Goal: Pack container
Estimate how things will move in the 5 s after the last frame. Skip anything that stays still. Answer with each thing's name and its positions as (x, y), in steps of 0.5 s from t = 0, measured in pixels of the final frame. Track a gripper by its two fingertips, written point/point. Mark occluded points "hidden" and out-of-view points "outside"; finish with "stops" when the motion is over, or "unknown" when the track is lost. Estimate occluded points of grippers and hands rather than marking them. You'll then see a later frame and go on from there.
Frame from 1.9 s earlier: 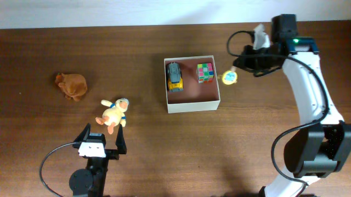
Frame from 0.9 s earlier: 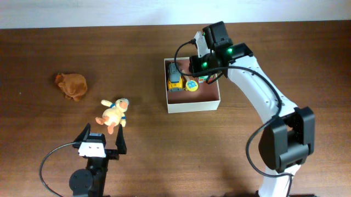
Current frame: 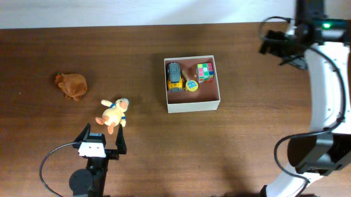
brown plush animal: (72, 86) (72, 86) (72, 86) (72, 86) (72, 86) hidden (73, 87) (73, 87) (74, 87) (96, 72) (144, 52)
robot's left gripper: (91, 124)/(120, 125) (91, 124)/(120, 125) (93, 119)/(123, 124) (90, 101)/(119, 102) (104, 103)/(128, 100) (91, 102)/(116, 94) (61, 92)/(81, 75) (66, 94)/(81, 79) (76, 92)/(79, 89) (98, 80)/(101, 77) (139, 53)/(143, 55)
robot's right gripper: (263, 50)/(289, 61) (289, 64)/(313, 79) stops

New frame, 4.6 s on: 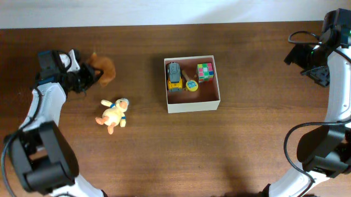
brown plush animal: (102, 69) (155, 48) (186, 63) (204, 79) (203, 86) (200, 89) (197, 92) stops
robot's left gripper: (101, 72)/(104, 70) (154, 57)/(158, 59) (186, 71)/(189, 75) (196, 84)/(199, 88) (195, 88)/(197, 92) (191, 83)/(202, 100) (195, 74)/(210, 94) (138, 73)/(162, 79) (94, 102)/(121, 102) (104, 114)/(125, 114) (111, 118)/(124, 117)

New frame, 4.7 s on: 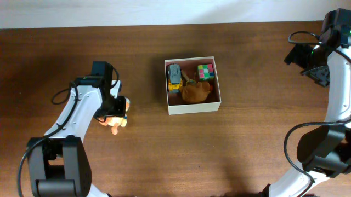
yellow plush duck: (116, 115) (119, 115) (135, 90) (161, 77) (181, 84) (185, 89) (189, 95) (184, 98) (179, 100) stops
robot's left gripper: (110, 114)/(124, 113) (117, 119)/(118, 119) (124, 100)/(125, 100) (167, 77)/(168, 77) (174, 85)/(175, 86) (184, 94)/(186, 94) (178, 96)/(190, 101) (172, 92)/(195, 102) (182, 89)/(188, 92) (182, 89)/(184, 90) (180, 91)/(182, 92)

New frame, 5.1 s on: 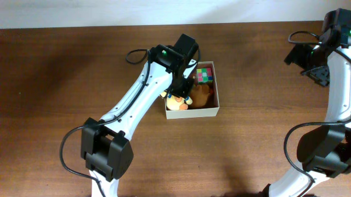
robot's left gripper: (180, 91)/(182, 92) (180, 98)/(182, 99) (181, 97)/(183, 98) (175, 97)/(189, 102) (175, 98)/(189, 104) (176, 94)/(190, 99) (176, 88)/(191, 95) (175, 79)/(191, 86) (122, 51)/(154, 54) (94, 53)/(128, 52) (44, 46)/(88, 43)

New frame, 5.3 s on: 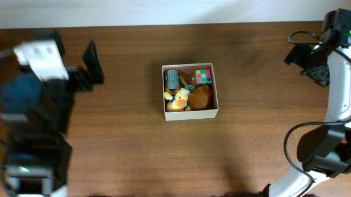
robot's left gripper: (52, 45)/(93, 42) (84, 104)/(116, 106) (89, 118)/(119, 120) (91, 125)/(120, 124) stops
robot's right gripper: (288, 64)/(313, 80) (288, 64)/(313, 80) (288, 64)/(313, 80) (288, 64)/(313, 80) (288, 64)/(313, 80) (288, 64)/(313, 80) (275, 55)/(304, 69) (271, 88)/(301, 96) (268, 110)/(294, 114) (253, 115)/(280, 117) (247, 120)/(275, 120)

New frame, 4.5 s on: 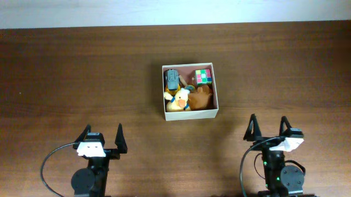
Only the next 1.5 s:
robot's right gripper: (253, 115)/(280, 117) (247, 120)/(275, 120) stops

